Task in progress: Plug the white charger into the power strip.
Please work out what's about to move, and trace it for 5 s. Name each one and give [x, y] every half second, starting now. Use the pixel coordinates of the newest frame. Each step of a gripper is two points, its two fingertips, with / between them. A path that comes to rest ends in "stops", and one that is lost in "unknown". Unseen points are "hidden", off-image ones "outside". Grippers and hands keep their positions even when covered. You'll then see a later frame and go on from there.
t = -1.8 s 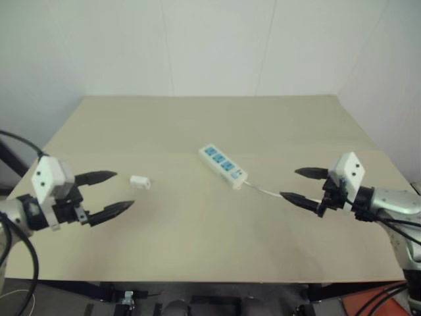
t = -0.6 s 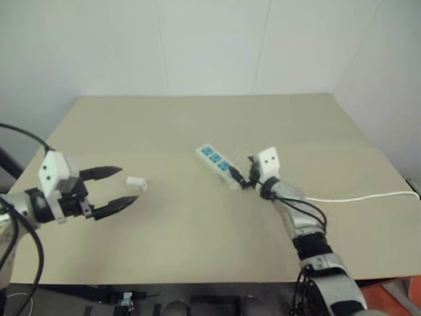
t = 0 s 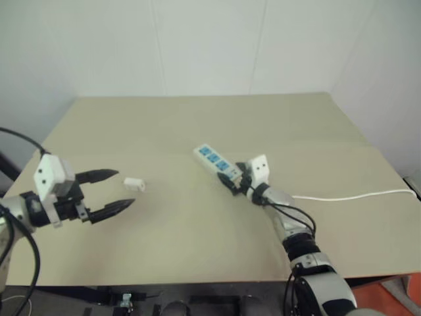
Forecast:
white power strip with blue sockets: [217, 167] [212, 165] [203, 166] [198, 178] [195, 196] [195, 212] stops
white charger: [134, 185] [130, 186] [121, 190] [122, 188] [122, 187] [122, 187] [122, 187] [122, 187] [122, 188] [121, 189] [146, 163]
left gripper: [119, 172]/[136, 199] [119, 172]/[135, 199] [118, 171]/[134, 198] [119, 168]/[134, 196] [119, 159]/[130, 188] [121, 152]/[124, 179] [126, 165]/[124, 187] [129, 178]/[128, 197] [126, 182]/[126, 197] [124, 186]/[123, 197] [148, 160]/[149, 172]
right gripper: [236, 163]/[217, 172] [232, 169]/[213, 180] [222, 169]/[204, 178] [221, 175]/[208, 192] [220, 187]/[211, 209] [219, 199]/[213, 224] [218, 200]/[214, 225] stops

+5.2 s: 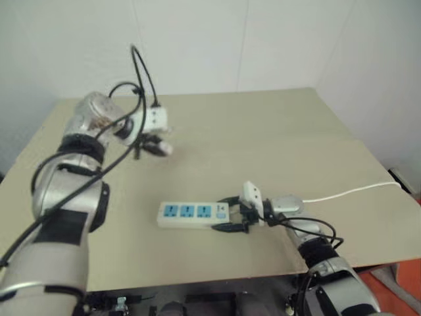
white power strip with blue sockets: [193, 215] [185, 215] [189, 206] [189, 208] [188, 212] stops
white charger: [162, 146] [189, 149] [195, 171] [198, 190] [197, 198] [197, 199] [198, 203] [199, 205] [199, 207] stops
left gripper: [164, 142]/[166, 155] [192, 138]/[197, 148] [198, 160]/[203, 172] [202, 178]/[207, 192] [201, 186]/[206, 199] [201, 188]/[205, 201] [202, 193]/[206, 205] [202, 195]/[207, 208] [201, 197]/[206, 211] [200, 199]/[204, 215] [198, 200]/[202, 218]
right gripper: [216, 201]/[211, 227] [209, 202]/[203, 227] [212, 194]/[207, 218] [212, 195]/[206, 220] [211, 198]/[206, 222] stops

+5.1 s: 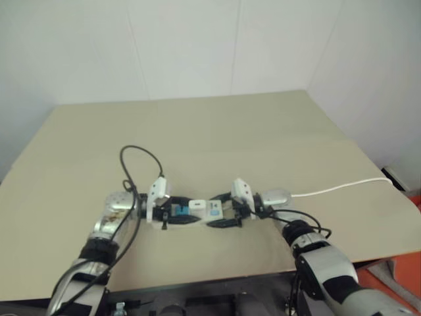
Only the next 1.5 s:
left gripper: [197, 201]/[202, 219] [187, 185]/[190, 208] [175, 166]/[176, 191] [167, 158]/[168, 184]
right gripper: [209, 200]/[205, 224] [212, 197]/[210, 222] [217, 194]/[216, 218] [226, 188]/[225, 213]

